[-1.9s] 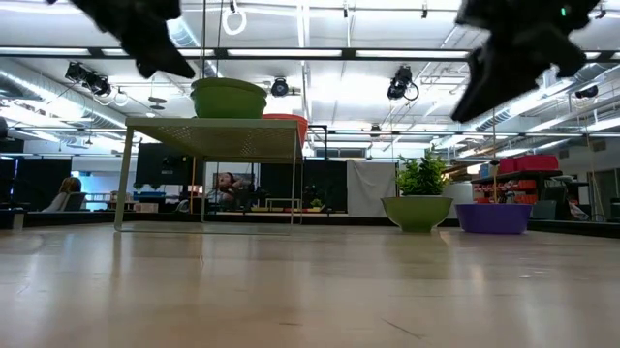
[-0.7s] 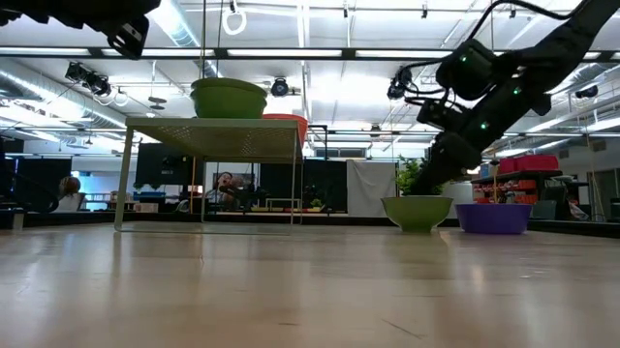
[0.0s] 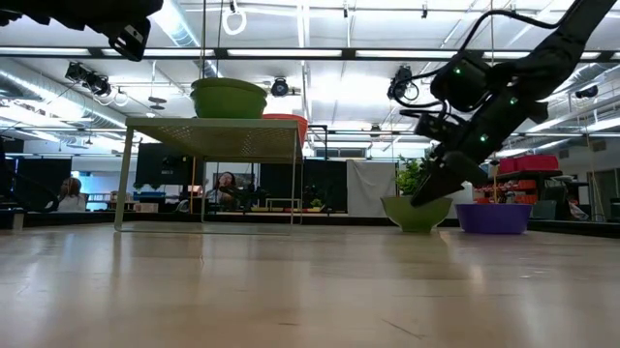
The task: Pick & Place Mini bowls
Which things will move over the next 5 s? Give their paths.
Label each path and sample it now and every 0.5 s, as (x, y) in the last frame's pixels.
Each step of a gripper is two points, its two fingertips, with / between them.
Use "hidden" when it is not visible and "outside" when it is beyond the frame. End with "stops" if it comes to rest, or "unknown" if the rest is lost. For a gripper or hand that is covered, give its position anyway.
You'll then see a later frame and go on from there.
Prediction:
green ceramic bowl: (417, 214) (393, 187) (376, 155) (359, 123) (342, 91) (318, 103) (284, 73) (259, 48) (244, 53) (232, 62) (228, 81)
robot's left gripper: (159, 3)/(158, 2) outside (240, 32)/(221, 12) (289, 80)/(263, 63) (287, 73)/(268, 64) (250, 52)/(248, 51) (237, 59)/(235, 58) outside (231, 32)/(231, 32) (232, 38)/(232, 38) (228, 65)/(228, 65)
robot's right gripper: (412, 207)/(411, 206) (405, 167)/(404, 167) (409, 60)/(407, 61) (393, 57)/(391, 58) (390, 48)/(388, 49) (374, 13)/(363, 18) outside (443, 48)/(414, 62) (424, 62)/(404, 72) stops

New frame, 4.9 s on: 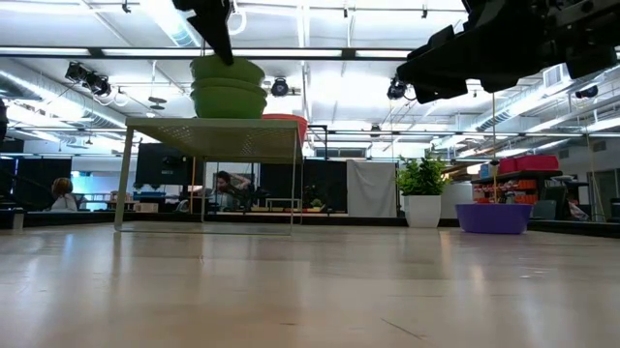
green ceramic bowl: (228, 80) (230, 86) (230, 86) (229, 91) stops
robot's left gripper: (229, 62)/(229, 62) (232, 68)/(231, 68) (233, 68)/(233, 68) (232, 73)/(232, 73) (233, 73)/(233, 74) (236, 62)/(236, 62) (237, 64)/(237, 64) (237, 66)/(237, 66) (237, 66)/(237, 66) (237, 66)/(237, 66) (232, 85)/(232, 85)

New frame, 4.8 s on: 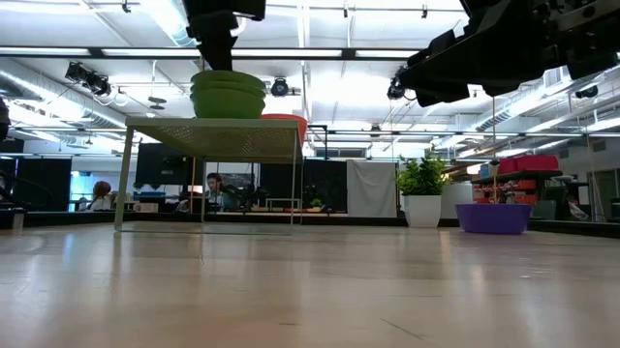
purple plastic bowl: (494, 218) (494, 218) (494, 218) (494, 218) (492, 218) (446, 212) (412, 125) (349, 111) (320, 107) (292, 102) (200, 2)
robot's left gripper: (229, 86)/(229, 86) (233, 63)/(233, 63) (204, 4)/(204, 4) (209, 16)/(208, 16) (196, 2)/(196, 2) (207, 19)/(201, 10) (299, 37)/(281, 20) (309, 87)/(280, 72) (286, 70)/(280, 67) (248, 61)/(247, 61) outside
robot's right gripper: (426, 69)/(406, 79) (402, 88)/(390, 95) (454, 135)/(455, 137) (475, 178)/(479, 177) (461, 213)/(466, 212) (448, 203)/(448, 204) (463, 91)/(462, 91) (405, 77)/(404, 78) (392, 62)/(389, 63) outside outside

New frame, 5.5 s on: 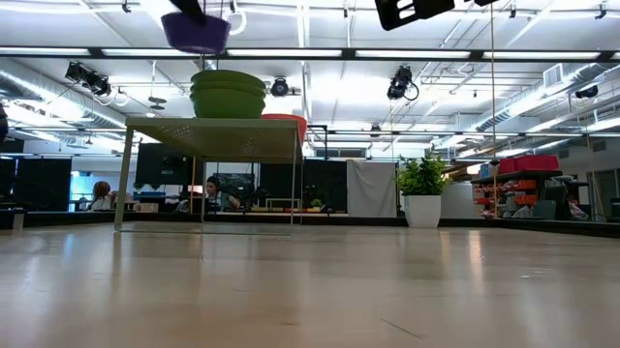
purple plastic bowl: (196, 34) (213, 77) (214, 106) (215, 116) (217, 119) hidden hidden hidden hidden hidden hidden
robot's left gripper: (201, 22)/(201, 22) (226, 65)/(226, 65) (226, 95)/(226, 95) (227, 101)/(227, 101) (226, 101)/(229, 100) (220, 65)/(222, 65) (177, 69)/(177, 69) (171, 69)/(171, 69) (174, 64)/(174, 63) stops
robot's right gripper: outside outside outside outside outside outside (394, 59)/(379, 70) (442, 36)/(441, 38) (495, 33)/(495, 34) (504, 39)/(504, 40) (501, 62)/(500, 63)

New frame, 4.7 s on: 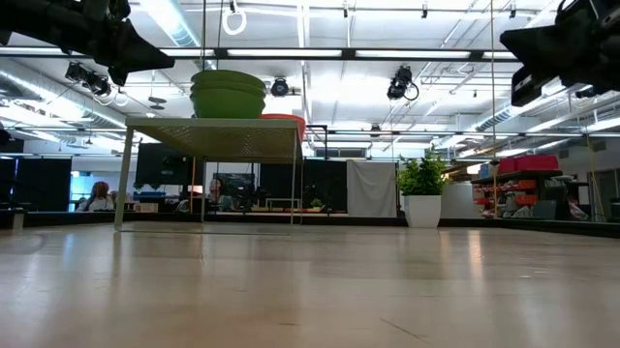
robot's left gripper: (174, 65)/(174, 64) (174, 65)/(174, 64) (174, 65)/(173, 65) (172, 70)/(172, 69) (172, 70)/(172, 70) (172, 68)/(172, 67) (176, 67)/(176, 67) (158, 48)/(158, 48) (139, 54)/(138, 53) (138, 86)/(137, 85) (138, 84)/(137, 84)
robot's right gripper: (502, 40)/(501, 41) (502, 74)/(501, 75) (500, 96)/(499, 96) (495, 100)/(495, 100) (496, 81)/(495, 81) stops

